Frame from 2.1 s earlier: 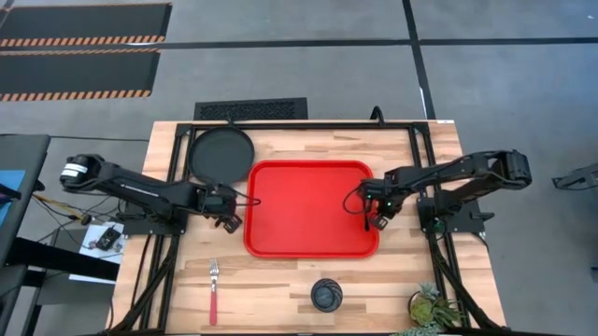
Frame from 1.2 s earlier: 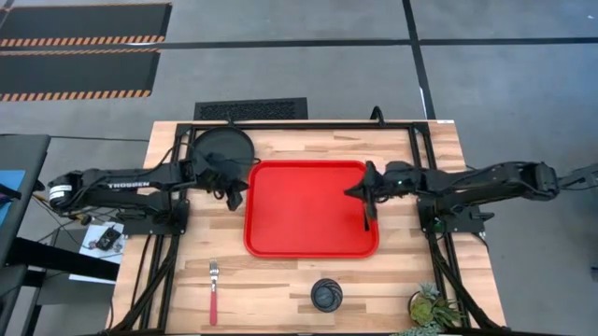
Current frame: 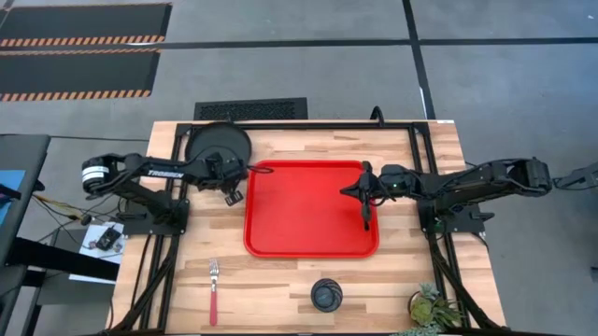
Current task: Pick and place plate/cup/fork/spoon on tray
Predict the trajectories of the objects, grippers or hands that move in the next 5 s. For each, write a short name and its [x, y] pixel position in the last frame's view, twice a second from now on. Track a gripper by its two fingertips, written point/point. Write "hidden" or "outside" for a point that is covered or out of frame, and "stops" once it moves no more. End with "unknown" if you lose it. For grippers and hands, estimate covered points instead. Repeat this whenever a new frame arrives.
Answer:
black plate: [218, 151] [239, 149] [271, 174] [293, 196] [299, 202] stops
robot's left gripper: [231, 178]/[232, 180] [240, 169]/[240, 169] [273, 203]/[273, 203] [292, 231]/[292, 231] [295, 235]/[295, 235] [294, 234]/[294, 234] [296, 236]/[296, 236] stops

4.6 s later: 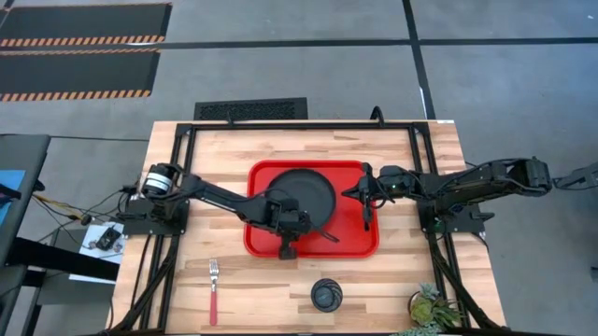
dark translucent cup: [326, 295] [326, 295] [326, 295] [326, 295] [326, 295] [326, 295] [326, 295] [323, 293] [317, 289] [310, 285] [308, 285]
robot's left gripper: [300, 233]/[300, 234] [299, 234]/[299, 237] [300, 231]/[300, 236] [301, 236]/[300, 242] [289, 274]/[289, 274] [293, 280]/[293, 280] [286, 272]/[286, 272] [288, 272]/[288, 272] [290, 279]/[290, 280] [294, 290]/[290, 298] [298, 291]/[294, 298]
robot's right gripper: [341, 194]/[341, 194] [341, 195]/[341, 194] [341, 195]/[341, 194] [341, 194]/[341, 194] [339, 206]/[339, 205] [346, 242]/[346, 241] [348, 304]/[348, 304] [338, 299]/[338, 298] [322, 287]/[322, 286] [338, 284]/[338, 284] [339, 255]/[339, 255]

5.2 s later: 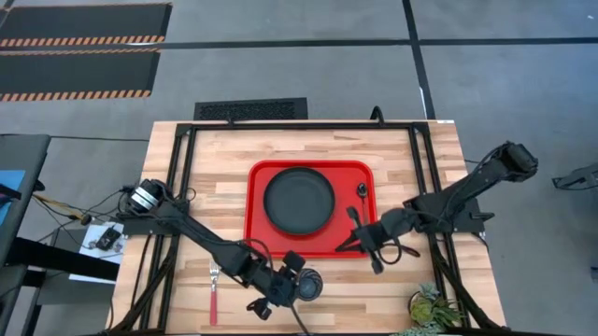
dark translucent cup: [307, 285] [300, 273] [270, 210] [253, 164] [260, 159] [262, 162] stops
robot's left gripper: [299, 289]/[294, 296] [295, 285]/[295, 286] [271, 222]/[271, 222] [263, 166]/[263, 166] [271, 169]/[271, 169] [270, 171]/[271, 171] [269, 172]/[271, 174] [273, 163]/[276, 168] [286, 203]/[286, 203] [280, 246]/[280, 246] [279, 247]/[279, 247]
robot's right gripper: [336, 250]/[336, 250] [335, 248]/[335, 247] [333, 244]/[333, 244] [332, 242]/[332, 241] [332, 241]/[332, 241] [332, 242]/[332, 242] [332, 242]/[332, 242] [333, 242]/[332, 242] [342, 249]/[342, 248] [359, 268]/[359, 268] [362, 258]/[362, 258]

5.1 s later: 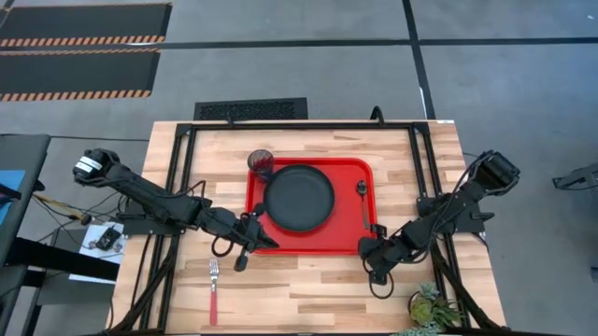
fork with pink handle: [213, 292] [213, 292] [213, 292] [212, 291] [212, 293] [212, 295] [212, 295] [213, 296] [213, 296] [212, 293] [249, 269]
robot's left gripper: [279, 247]/[279, 248] [245, 269]/[245, 269] [205, 259]/[210, 265] [213, 257]/[218, 265] [220, 260]/[222, 267] [218, 265]/[220, 271] [220, 265]/[222, 271] [224, 262]/[225, 272] [228, 268]/[228, 276] [229, 270]/[229, 270] [257, 248]/[257, 248]
robot's right gripper: [362, 258]/[362, 258] [361, 262]/[361, 262] [356, 264]/[356, 263] [355, 265]/[355, 264] [354, 264]/[354, 263] [352, 265]/[352, 265] [352, 265]/[352, 265] [352, 264]/[352, 264] [352, 264]/[352, 264] [352, 264]/[352, 264] [342, 265]/[342, 264]

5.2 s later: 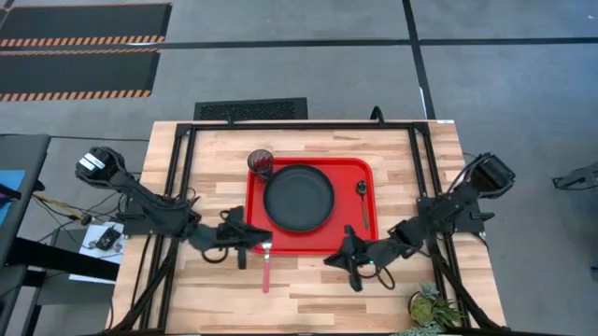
fork with pink handle: [267, 259] [294, 262] [304, 261] [306, 257] [310, 251] [343, 216] [353, 203] [354, 205] [348, 203] stops
robot's left gripper: [271, 234]/[271, 234] [300, 240]/[300, 240] [310, 236]/[310, 236] [312, 234]/[312, 234] [311, 226]/[311, 231] [295, 223]/[295, 231] stops
robot's right gripper: [325, 263]/[325, 261] [309, 246]/[310, 237] [308, 245]/[308, 237] [307, 239]/[307, 237] [311, 235]/[311, 235] [343, 202]/[343, 202] [354, 185]/[354, 185] [353, 187]/[353, 186] [345, 183]/[345, 183] stops

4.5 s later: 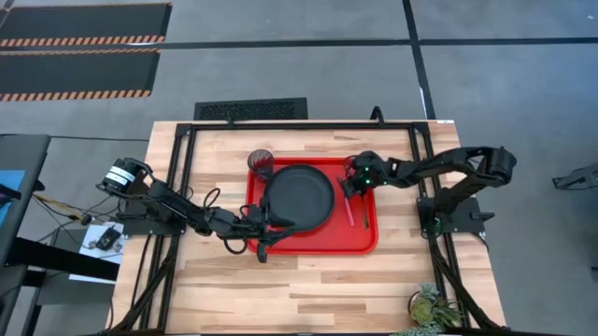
robot's left gripper: [295, 225]/[295, 232] [295, 225]/[295, 232] [296, 223]/[296, 224] [298, 200]/[298, 200] [289, 185]/[289, 185] [286, 182]/[286, 182] stops
robot's right gripper: [341, 184]/[342, 183] [340, 184]/[344, 182] [342, 182]/[345, 178] [336, 176]/[336, 176] [331, 175]/[331, 174] [334, 174]/[335, 173] [337, 172]/[338, 171] [341, 195]/[341, 195] [336, 204]/[336, 204] [336, 201]/[336, 200] [339, 196]/[339, 196]

